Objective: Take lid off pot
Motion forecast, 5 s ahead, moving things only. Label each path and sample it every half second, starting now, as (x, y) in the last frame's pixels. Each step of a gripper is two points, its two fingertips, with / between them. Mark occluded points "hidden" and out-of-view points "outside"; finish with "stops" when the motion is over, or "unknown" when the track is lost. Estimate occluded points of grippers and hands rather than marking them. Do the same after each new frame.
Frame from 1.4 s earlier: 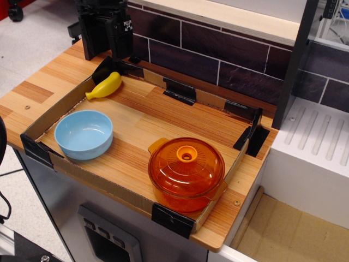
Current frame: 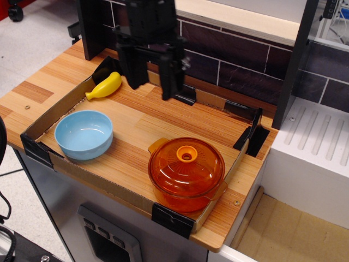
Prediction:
orange transparent pot lid: (187, 166) (187, 166) (187, 166) (187, 166) (187, 166) (187, 163) (191, 145) (195, 128) (174, 102) (152, 96) (155, 114)
black robot gripper: (136, 88)/(168, 99) (152, 105)/(187, 119) (165, 118)/(201, 135) (169, 128)/(204, 147) (173, 139)/(206, 160) (177, 141)/(202, 158) (181, 125)/(203, 139) (184, 109)/(204, 120) (164, 84)/(183, 92) (142, 81)/(160, 87) (146, 99)/(163, 106)

